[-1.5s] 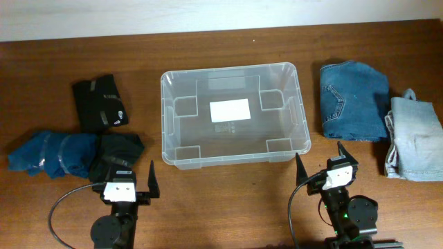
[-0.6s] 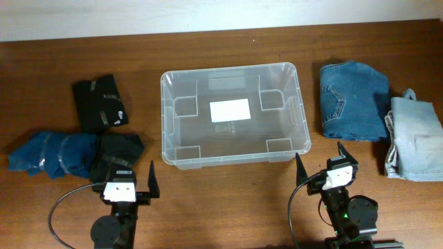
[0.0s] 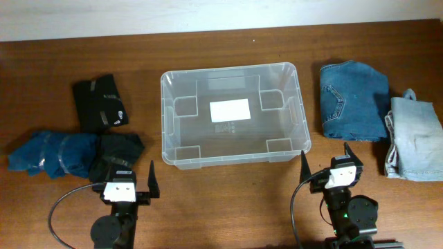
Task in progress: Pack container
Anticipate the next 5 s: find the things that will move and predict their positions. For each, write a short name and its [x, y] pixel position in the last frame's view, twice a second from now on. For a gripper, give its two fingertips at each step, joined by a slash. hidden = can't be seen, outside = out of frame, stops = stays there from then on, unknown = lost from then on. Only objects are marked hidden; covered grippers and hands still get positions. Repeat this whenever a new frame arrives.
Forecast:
light blue folded jeans: [415, 138] [415, 138] [415, 138] [415, 138] [415, 138] [415, 138] [415, 138] [415, 138] [415, 139] [413, 127] [411, 105]
robot's right gripper: [304, 152]/[341, 145] [304, 149]/[340, 143] [307, 112]/[345, 108] [318, 125]/[355, 121] [346, 138]/[381, 136] [368, 138]/[404, 142] [374, 139]/[411, 137] [385, 149]/[420, 151] [383, 148]/[410, 150] [396, 150]/[397, 150] [407, 115]/[408, 115]

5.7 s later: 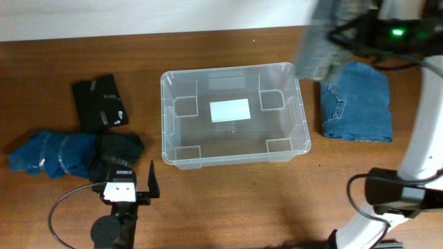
light blue folded jeans: [329, 33] [242, 61] [239, 91] [237, 106] [245, 109] [253, 113] [253, 113] [256, 114] [261, 114] stops
robot's right gripper: [323, 36]/[324, 36] [240, 71]/[241, 72] [226, 108]/[227, 108] [229, 118]/[230, 119] [245, 112]/[252, 113] [255, 105]/[281, 105] [266, 107]/[277, 104] [259, 110]/[259, 110] [300, 111]/[300, 111] [277, 105]/[277, 105] [269, 115]/[269, 115]

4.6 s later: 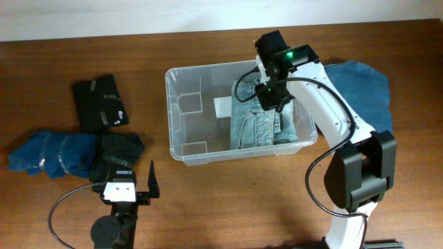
dark blue folded jeans: [355, 102] [355, 102] [355, 102] [355, 102] [355, 102] [355, 102] [355, 102] [352, 102] [352, 89] [336, 51] [288, 65]
robot's right gripper: [273, 102]/[273, 102] [270, 115]/[271, 115] [267, 79]/[282, 74] [372, 62]/[405, 71] [384, 97]/[408, 107] [375, 106]/[395, 113] [367, 110]/[384, 117] [368, 112]/[368, 113] [367, 85]/[367, 85] [343, 37]/[344, 37] [288, 60]/[289, 61]

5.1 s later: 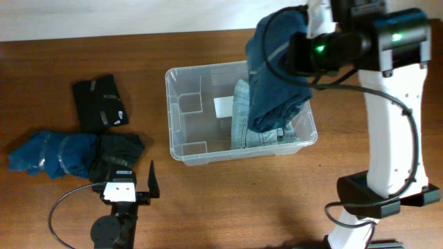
dark blue folded jeans: [278, 71] [266, 96] [261, 100] [254, 95] [248, 99] [248, 104] [256, 107] [260, 108] stops
robot's right gripper: [280, 65]/[281, 65] [266, 88]/[267, 88] [255, 91]/[256, 91] [249, 87]/[250, 86] [244, 94]/[245, 94] [252, 96]/[265, 95] [268, 85]/[277, 84] [266, 95]/[266, 95] [278, 101]/[278, 101] [287, 84]/[293, 84] [362, 63]/[395, 79]

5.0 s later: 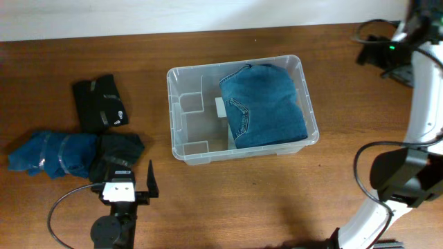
blue taped cloth bundle: [55, 154] [55, 154] [55, 154] [55, 154] [55, 154] [55, 154] [61, 153] [85, 98] [144, 73] [180, 97] [201, 110]
robot's left gripper: [110, 162]/[148, 162] [95, 160]/[135, 156] [82, 94]/[119, 91] [52, 142]/[74, 113] [49, 164]/[61, 134] [53, 166]/[64, 138] [57, 150]/[59, 146] [65, 95]/[70, 91] [154, 62]/[161, 61] [198, 84]/[206, 85] [196, 97]/[205, 97]
robot's right gripper: [362, 63]/[395, 79] [390, 69]/[423, 90] stops

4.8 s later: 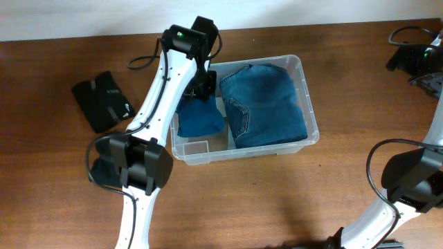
black taped garment with white logo: [103, 102] [103, 102] [103, 102] [103, 102] [103, 102] [110, 96] [117, 89] [144, 86] [183, 93] [206, 108] [208, 110]
robot's left gripper: [196, 97]/[204, 97] [189, 97]/[212, 98] [165, 84]/[189, 82] [74, 85]/[95, 70] [78, 108]/[89, 92] [105, 95]/[110, 89] [109, 88]/[110, 86] [110, 58]/[111, 56] [191, 87]/[195, 85] [193, 90]/[197, 88] [194, 97]/[205, 92]

